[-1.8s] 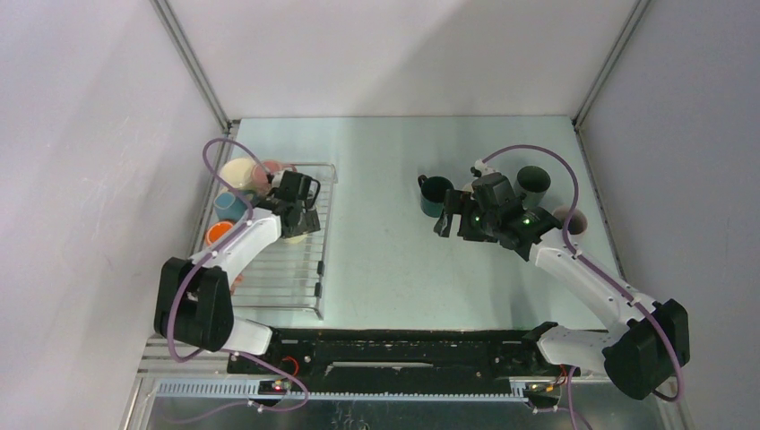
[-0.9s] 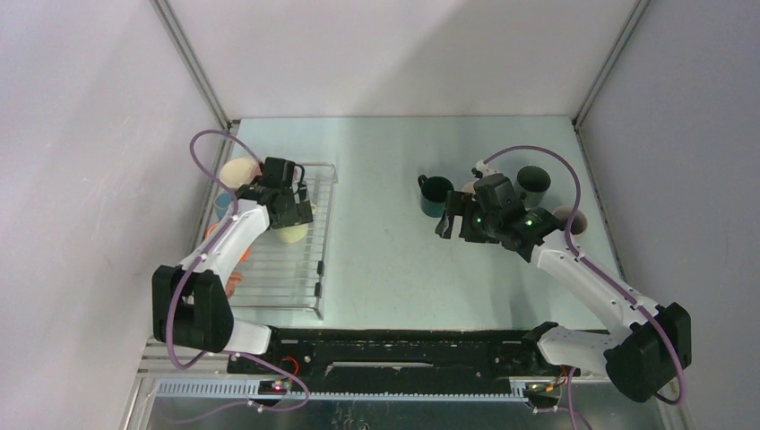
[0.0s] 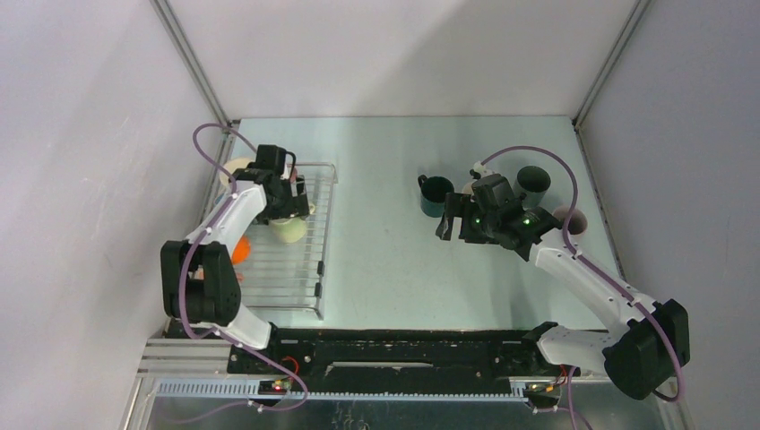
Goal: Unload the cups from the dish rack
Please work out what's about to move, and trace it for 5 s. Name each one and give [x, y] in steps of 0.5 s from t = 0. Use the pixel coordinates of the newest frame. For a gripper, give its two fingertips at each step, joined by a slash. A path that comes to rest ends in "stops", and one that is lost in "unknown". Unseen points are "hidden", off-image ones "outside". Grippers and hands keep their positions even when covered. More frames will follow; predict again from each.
pale yellow-green mug: [291, 227] [295, 230] [299, 233] [309, 224] [335, 214] [364, 205] [385, 189] [399, 180] [406, 185] [412, 187] [427, 195]
robot's left gripper: [270, 223]/[302, 217] [274, 224]/[305, 218] [281, 231]/[311, 224] [285, 221]/[315, 212] [318, 215]/[348, 205] [348, 203]/[375, 191] [373, 197]/[396, 181] [393, 188]/[410, 169] [401, 190]/[413, 170] [410, 191]/[420, 171] [412, 202]/[424, 184]
robot's right gripper: [438, 232]/[470, 235] [437, 233]/[469, 235] [428, 235]/[459, 237] [406, 229]/[433, 232] [382, 214]/[404, 215] [386, 209]/[403, 209] [390, 197]/[401, 197] [395, 189]/[400, 188] [399, 188]/[400, 188] [407, 187]/[408, 187] [416, 200]/[417, 200]

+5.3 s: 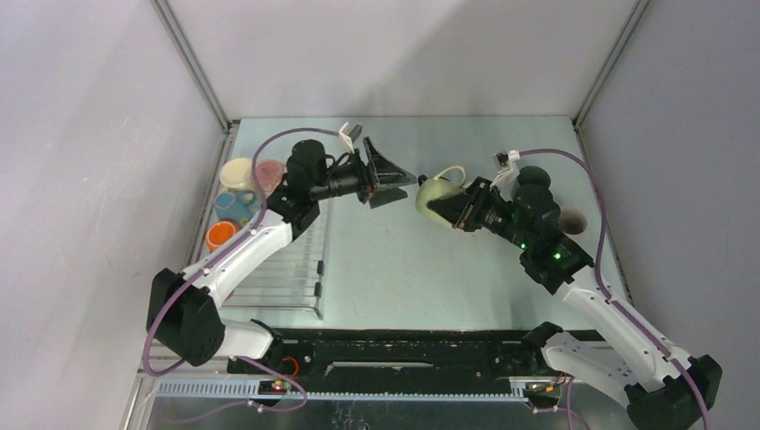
pale yellow-green mug: [441, 198] [459, 212] [461, 228] [461, 244] stops
robot's left gripper: [407, 194]/[416, 180] [390, 202]/[405, 191] [367, 213]/[390, 208] [364, 216]/[388, 214] [365, 209]/[390, 207] [359, 209]/[385, 207] [349, 198]/[378, 196] [331, 193]/[363, 188] [288, 190]/[324, 179] [254, 183]/[289, 168] [249, 173]/[280, 158]
robot's right gripper: [429, 204]/[431, 204] [446, 217]/[448, 218] [450, 247]/[453, 246] [445, 252]/[448, 252] [446, 254]/[449, 253] [433, 252]/[449, 248] [430, 245]/[457, 240] [434, 240]/[467, 234] [436, 233]/[470, 228] [433, 227]/[466, 223] [432, 225]/[464, 221]

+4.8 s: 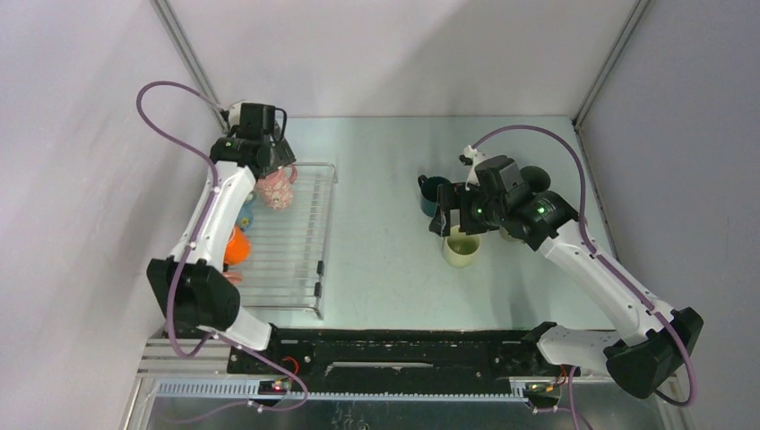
pink patterned mug: [274, 185] [274, 185] [274, 185] [274, 188] [277, 191] [285, 200] [293, 201] [299, 203] [304, 206] [310, 209] [321, 197]
robot's left gripper: [247, 176]/[280, 160] [250, 176]/[281, 163] [253, 181]/[283, 169] [256, 184]/[286, 174] [257, 186]/[288, 177] [265, 195]/[296, 188] [273, 193]/[306, 187] [278, 197]/[311, 191] [281, 198]/[314, 192] [290, 201]/[322, 191] [300, 192]/[331, 179]
robot's right gripper: [432, 226]/[464, 222] [432, 224]/[464, 220] [432, 224]/[464, 220] [431, 224]/[462, 221] [430, 224]/[461, 221] [428, 223]/[459, 220] [421, 223]/[451, 219] [405, 217]/[434, 214] [380, 206]/[407, 204] [346, 198]/[369, 197] [340, 201]/[359, 203]

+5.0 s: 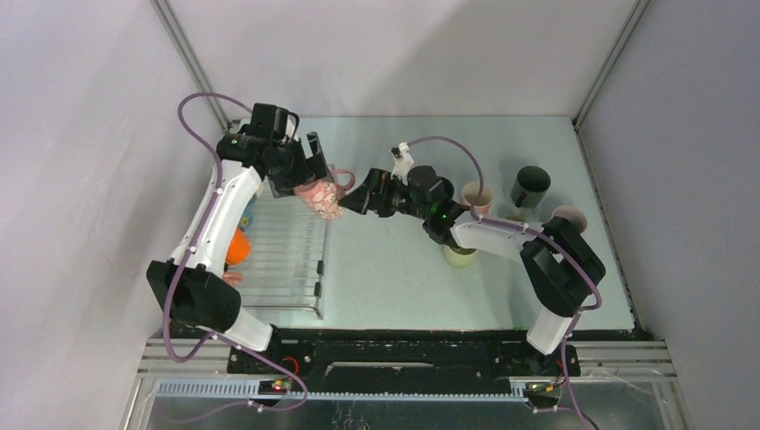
pink patterned mug: [322, 196] [330, 194] [344, 177] [361, 171] [376, 168] [392, 172] [409, 182] [462, 210] [518, 245] [514, 262] [507, 260]
robot's left gripper: [301, 192]/[332, 179] [309, 190]/[338, 175] [322, 177]/[347, 159] [341, 171]/[359, 149] [361, 169]/[374, 145] [374, 172]/[384, 149] [377, 158]/[384, 137] [376, 168]/[388, 152] [385, 193]/[409, 190] [381, 199]/[407, 201] [379, 198]/[405, 200]
robot's right gripper: [339, 201]/[358, 203] [343, 196]/[354, 199] [352, 177]/[355, 182] [361, 172]/[361, 174] [375, 169]/[375, 169] [389, 174]/[389, 174] [405, 185]/[406, 185] [442, 205]/[445, 206] [503, 246]/[507, 247] [497, 262]/[500, 263] [491, 257]/[494, 258]

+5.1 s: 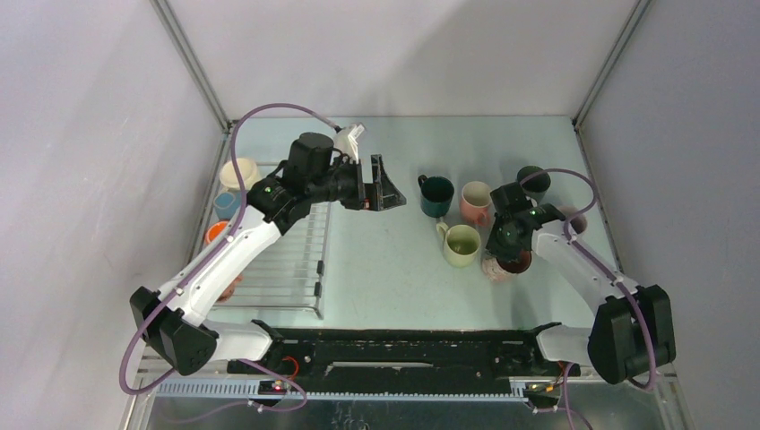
robot's left gripper: [379, 198]/[405, 200] [378, 198]/[406, 199] [378, 188]/[407, 190] [374, 186]/[403, 187] [363, 182]/[393, 182] [318, 158]/[352, 152] [258, 163]/[292, 147] [234, 185]/[265, 165] [207, 201]/[233, 177] [216, 213]/[244, 194] [217, 217]/[245, 199]
robot's right gripper: [490, 257]/[493, 258] [487, 254]/[491, 255] [483, 252]/[496, 257] [486, 244]/[505, 251] [490, 234]/[517, 245] [477, 210]/[512, 220] [443, 203]/[477, 207] [434, 204]/[467, 206] [427, 210]/[459, 211] [424, 215]/[455, 216] [424, 218]/[455, 218]

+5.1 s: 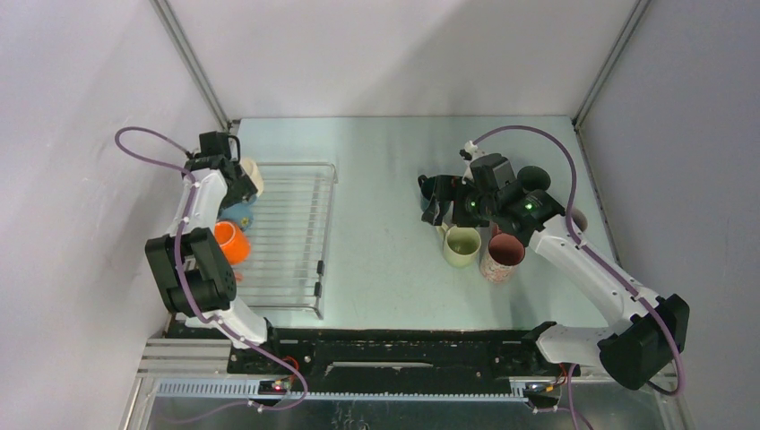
blue mug with yellow flower: [235, 211] [236, 213] [247, 214] [265, 214] [270, 213] [276, 213] [281, 213] [285, 214] [291, 219] [302, 211] [316, 197]
robot's left gripper: [216, 216]/[244, 200] [220, 216]/[243, 205] [231, 216]/[253, 205] [257, 213]/[280, 206] [262, 213]/[293, 205] [261, 215]/[293, 210] [264, 207]/[289, 203] [270, 208]/[295, 204] [276, 213]/[302, 210] [284, 206]/[309, 200] [312, 187]/[335, 178]
robot's right gripper: [424, 217]/[455, 218] [424, 218]/[454, 219] [421, 220]/[452, 220] [419, 220]/[450, 220] [418, 221]/[449, 221] [420, 222]/[451, 222] [420, 226]/[452, 226] [418, 228]/[450, 227] [410, 223]/[441, 223] [387, 215]/[415, 215] [366, 199]/[389, 201]

